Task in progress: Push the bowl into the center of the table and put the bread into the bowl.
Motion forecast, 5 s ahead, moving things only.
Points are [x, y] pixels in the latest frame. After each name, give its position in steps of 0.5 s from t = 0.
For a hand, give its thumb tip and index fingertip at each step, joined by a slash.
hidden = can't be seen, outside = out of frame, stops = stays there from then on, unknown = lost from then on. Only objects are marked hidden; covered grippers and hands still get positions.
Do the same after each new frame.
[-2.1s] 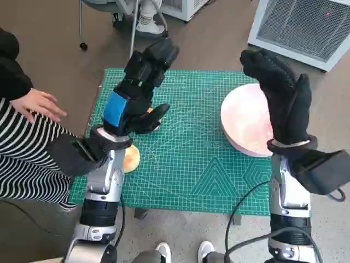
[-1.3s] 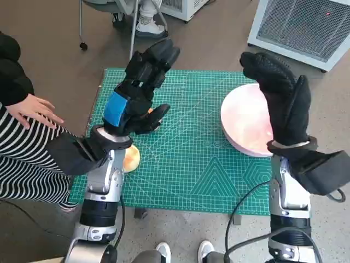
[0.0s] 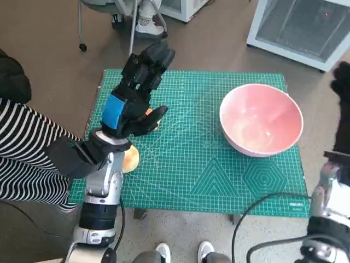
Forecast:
pink bowl: [261, 121] [261, 121] [259, 120] [254, 120] [243, 121] [216, 123] [204, 123] [199, 123] stops
left robot hand: [166, 108]/[173, 51] [167, 108]/[173, 52] [165, 109]/[171, 51] [161, 109]/[167, 51] [157, 110]/[161, 52] [149, 115]/[149, 55] [147, 117]/[145, 58] [147, 117]/[144, 59] [151, 114]/[149, 54] [161, 107]/[161, 42] [170, 109]/[175, 39]
right robot hand: [349, 93]/[341, 65] [349, 105]/[348, 86] [348, 99]/[333, 88] [343, 96]/[316, 89] [328, 94]/[301, 87] [300, 85]/[272, 78] [287, 80]/[259, 73] [284, 73]/[256, 66] [290, 67]/[255, 57] [293, 70]/[243, 51] [291, 74]/[237, 53]

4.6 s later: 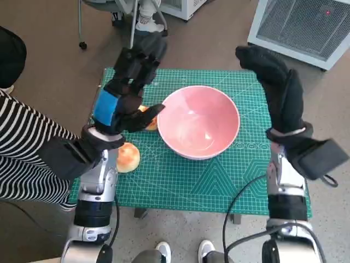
left robot hand: [164, 106]/[164, 39] [171, 110]/[178, 39] [171, 112]/[180, 42] [164, 115]/[174, 46] [131, 112]/[143, 52] [133, 119]/[152, 65] [137, 121]/[158, 74] [137, 124]/[155, 85] [132, 129]/[148, 95] [131, 132]/[150, 102] [136, 130]/[153, 107]
right robot hand: [293, 71]/[240, 49] [291, 75]/[236, 54] [289, 77]/[234, 56] [288, 76]/[232, 55] [291, 77]/[236, 55] [291, 78]/[237, 56] [293, 78]/[239, 55] [294, 79]/[240, 56] [296, 81]/[242, 58] [296, 83]/[242, 59] [296, 85]/[243, 62]

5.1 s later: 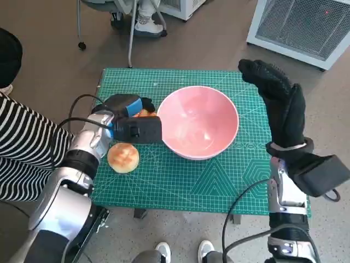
long ridged bread: [142, 118] [140, 119] [134, 115] [131, 111] [138, 111] [145, 112] [151, 112] hidden hidden hidden [153, 112]
left robot hand: [137, 130]/[153, 110] [137, 129]/[149, 112] [133, 123]/[140, 105] [134, 116]/[138, 99] [151, 108]/[159, 94] [168, 100]/[180, 89] [183, 96]/[197, 88] [187, 109]/[201, 103] [186, 113]/[199, 109] [171, 101]/[187, 90] [147, 90]/[169, 64]
right robot hand: [296, 85]/[243, 62] [297, 85]/[243, 62] [296, 87]/[243, 64] [296, 89]/[242, 66] [297, 90]/[243, 67] [297, 91]/[243, 68] [298, 92]/[244, 70] [300, 96]/[246, 72] [300, 99]/[247, 74] [297, 100]/[246, 76] [294, 101]/[244, 77]

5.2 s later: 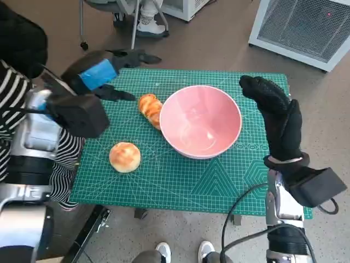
pink bowl: [199, 122] [199, 122] [199, 122] [204, 122] [209, 122] [211, 121] [209, 117] stops
left robot hand: [135, 99]/[161, 61] [131, 107]/[156, 62] [136, 122]/[160, 83] [141, 122]/[161, 86] [145, 123]/[162, 88] [150, 123]/[162, 97] [151, 124]/[160, 108] [151, 124]/[157, 113] [151, 125]/[156, 115] [152, 118]/[159, 102] [151, 121]/[160, 100]
right robot hand: [294, 101]/[244, 78] [294, 101]/[243, 78] [294, 101]/[244, 79] [298, 105]/[248, 82] [303, 110]/[252, 85] [309, 115]/[257, 89] [312, 115]/[260, 89] [314, 115]/[262, 88] stops
human hand: outside [46, 48]/[62, 43] [183, 63]/[189, 68] [190, 74]/[198, 75] [197, 84]/[207, 82] [199, 88]/[211, 83] [197, 85]/[208, 80] [190, 76]/[199, 79] [81, 59]/[101, 66] outside outside

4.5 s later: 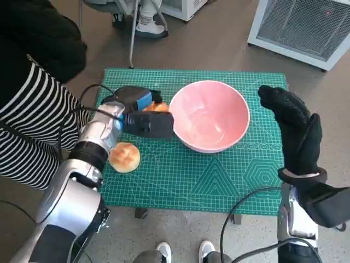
long ridged bread: [154, 111] [152, 114] [150, 118] [149, 122] [151, 122] [152, 124] [147, 124] [143, 121] [146, 109] [169, 85] [186, 89]
left robot hand: [152, 118]/[159, 102] [151, 121]/[160, 100] [150, 125]/[161, 98] [149, 129]/[162, 96] [151, 133]/[165, 104] [151, 133]/[161, 117] [148, 132]/[155, 118] [144, 129]/[151, 115] [146, 118]/[154, 102] [167, 97]/[179, 77] [180, 97]/[198, 76]

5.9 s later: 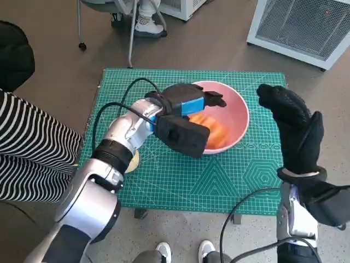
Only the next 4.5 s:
round bread bun: [124, 158] [124, 158] [124, 158] [124, 158] [124, 158] [124, 158] [124, 157] [126, 155] [127, 152] [129, 152]
left robot hand: [197, 121]/[224, 105] [177, 114]/[211, 76] [150, 110]/[188, 52] [111, 129]/[144, 71] [101, 145]/[133, 91] [111, 157]/[141, 108] [118, 165]/[147, 121] [119, 164]/[144, 130] [120, 163]/[142, 139] [120, 161]/[143, 143]

